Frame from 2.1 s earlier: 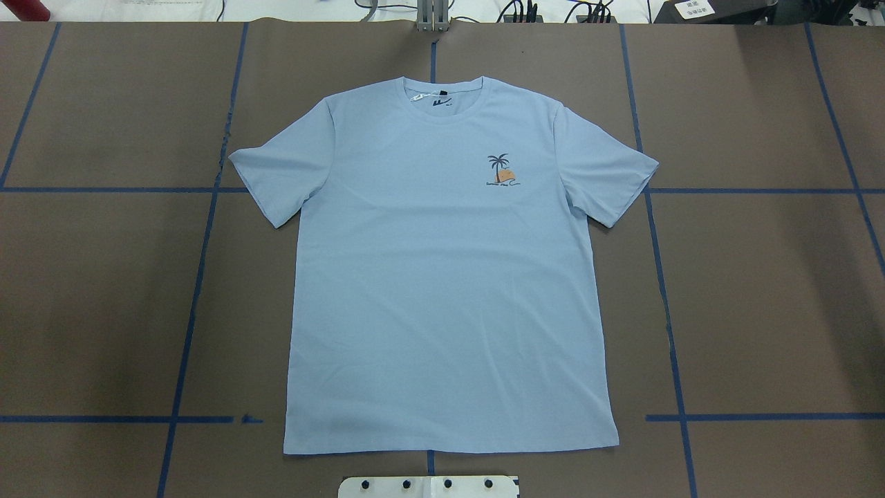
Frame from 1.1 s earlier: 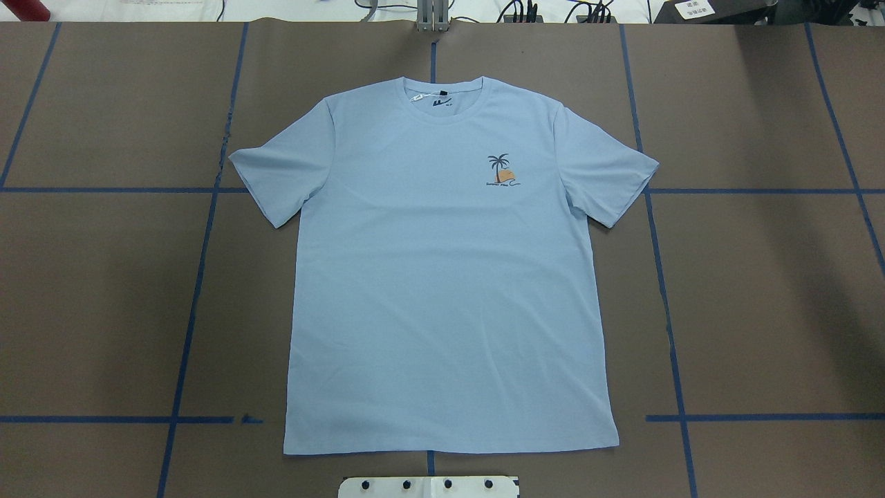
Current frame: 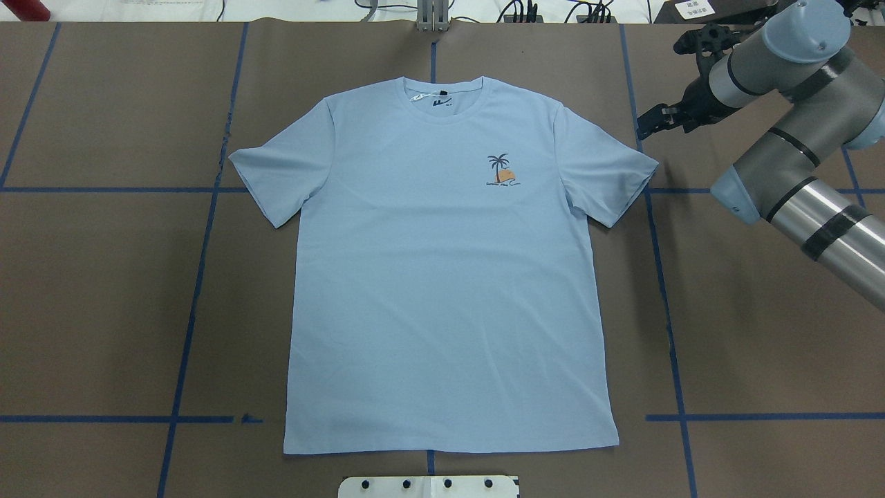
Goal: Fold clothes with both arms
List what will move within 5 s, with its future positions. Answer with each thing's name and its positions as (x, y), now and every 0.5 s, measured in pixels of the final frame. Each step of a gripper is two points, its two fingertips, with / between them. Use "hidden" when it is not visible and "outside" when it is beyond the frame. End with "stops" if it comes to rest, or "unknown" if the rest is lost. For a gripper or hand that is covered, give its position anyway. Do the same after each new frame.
robot's left gripper: outside outside outside outside outside outside outside outside outside (42, 75)/(92, 74) (168, 124)/(216, 116)
robot's right gripper: (641, 137)/(683, 130) (630, 155)/(672, 148) (629, 167)/(672, 161) (633, 172)/(665, 167) (644, 169)/(645, 169) (620, 155)/(621, 155) (540, 151)/(541, 151) (500, 128)/(504, 128) (477, 127)/(516, 123) (492, 135)/(543, 136) (536, 147)/(590, 148)

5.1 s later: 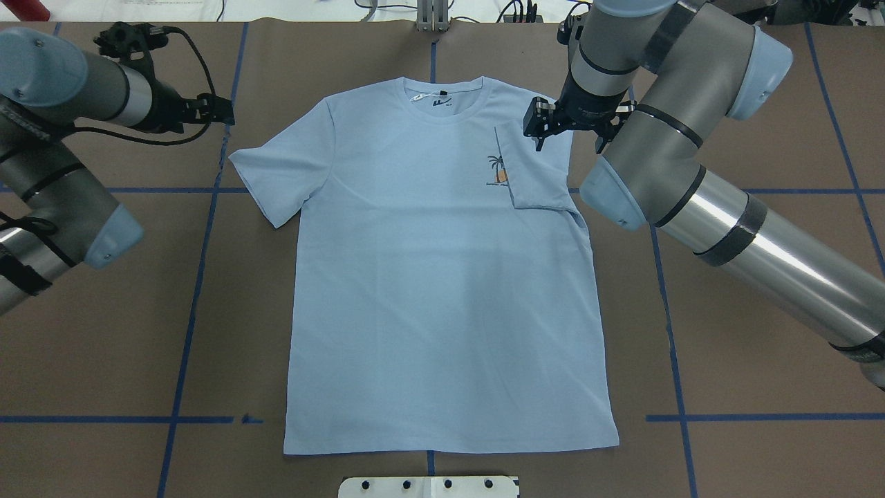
robot's left gripper: (183, 127)/(230, 120) (207, 134)/(250, 130) (222, 153)/(262, 150) (224, 156)/(259, 154) (236, 155)/(252, 155) (250, 151)/(250, 151) (270, 145)/(271, 145) (351, 139)/(352, 139) (368, 112)/(369, 112) (363, 108)/(381, 104) (341, 125)/(386, 117)
robot's right gripper: (539, 148)/(593, 150) (543, 150)/(598, 152) (543, 150)/(597, 152) (543, 150)/(598, 152) (544, 150)/(598, 152) (547, 152)/(601, 154) (549, 154)/(603, 156) (553, 157)/(607, 159) (556, 161)/(610, 164) (556, 168)/(609, 171) (551, 176)/(603, 180)

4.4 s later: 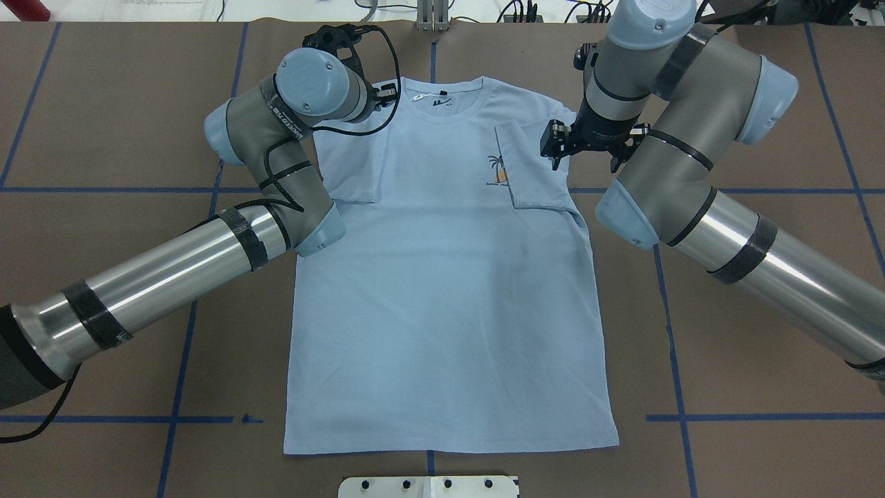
robot's left gripper: (366, 109)/(377, 106) (351, 118)/(396, 108) (290, 148)/(340, 147) (250, 171)/(304, 172) (248, 170)/(303, 172) (251, 172)/(306, 173) (252, 170)/(308, 171) (252, 170)/(307, 171) (243, 178)/(298, 178) (238, 305)/(293, 293) (267, 419)/(321, 398)
robot's right gripper: (556, 167)/(609, 169) (554, 171)/(607, 174) (541, 222)/(593, 228) (547, 339)/(602, 349) (556, 416)/(613, 427) (576, 426)/(632, 436) (582, 427)/(636, 437) (600, 433)/(612, 435) (601, 432)/(603, 432) (591, 429)/(592, 429) (586, 420)/(587, 420)

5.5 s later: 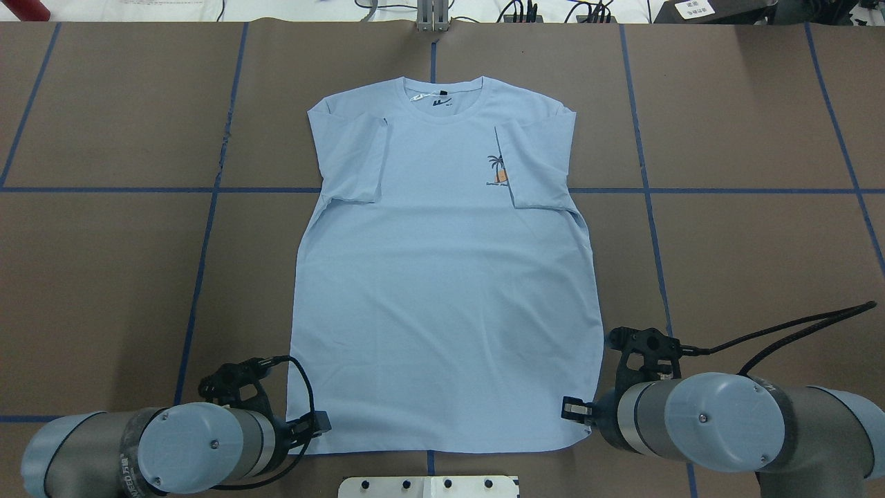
light blue T-shirt: (447, 274) (447, 274) (446, 275) (444, 276) (439, 289) (438, 304) (439, 316) (440, 328) (437, 308) (435, 286) (433, 265)
robot's left gripper: (266, 451)/(317, 429) (267, 455)/(314, 435) (285, 450)/(306, 440) (299, 445)/(300, 445) (276, 455)/(278, 455) outside/(257, 497) outside (239, 470)/(241, 470) (244, 382)/(246, 382) (251, 306)/(252, 305) (265, 217)/(266, 217)
robot's right gripper: (584, 417)/(585, 417) (583, 415)/(585, 415) (583, 414)/(585, 414) (583, 415)/(585, 415) (595, 432)/(596, 433) (633, 486)/(634, 486) outside (631, 444)/(633, 444) (596, 317)/(597, 318) (587, 237)/(588, 238) (582, 187)/(583, 187)

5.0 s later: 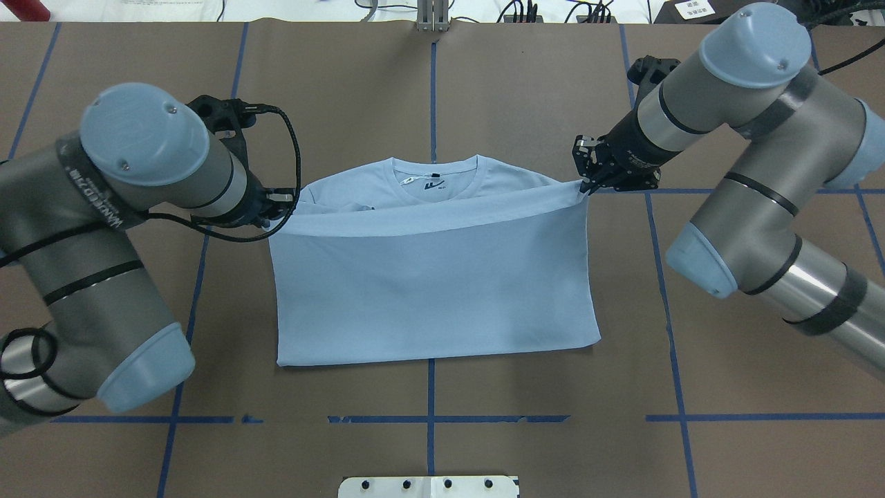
light blue T-shirt: (433, 266) (433, 262) (434, 260) (434, 260) (434, 260) (434, 260) (434, 260) (434, 260) (434, 260) (440, 268) (465, 300)
robot's left gripper: (263, 223)/(265, 223) (271, 197)/(273, 196) (283, 190)/(284, 190) (286, 191)/(289, 190) (274, 189)/(309, 184) (268, 185)/(321, 177) stops
robot's right gripper: (583, 190)/(584, 191) (573, 168)/(574, 168) (570, 161)/(571, 162) (566, 162)/(569, 163) (551, 156)/(591, 173) (544, 205)/(592, 222) (555, 277)/(604, 290) (560, 299)/(609, 311) (566, 308)/(602, 316) (578, 324)/(579, 324) (592, 363)/(593, 363)

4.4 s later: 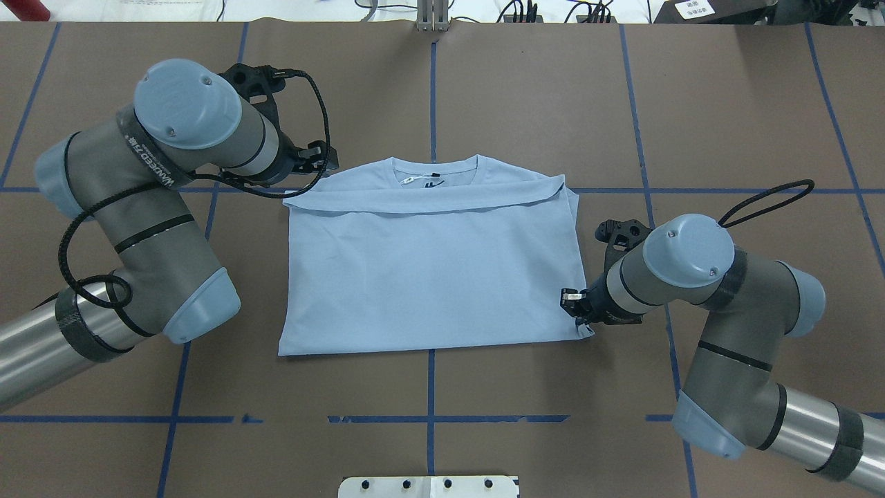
light blue T-shirt: (434, 260) (460, 293) (485, 326) (507, 353) stops
robot's left gripper: (270, 181)/(325, 171) (270, 180)/(324, 171) (268, 180)/(323, 170) (267, 182)/(322, 172) (272, 194)/(327, 185) (294, 291)/(347, 273) (313, 371)/(362, 342) (314, 396)/(360, 365) (314, 390)/(354, 363) (329, 380)/(340, 372) (329, 350)/(329, 349)
robot's right gripper: (577, 320)/(582, 321) (586, 349)/(587, 349) (617, 423)/(618, 423) outside (597, 483)/(639, 490) (555, 349)/(611, 366) (549, 295)/(604, 312) (538, 286)/(593, 303) stops

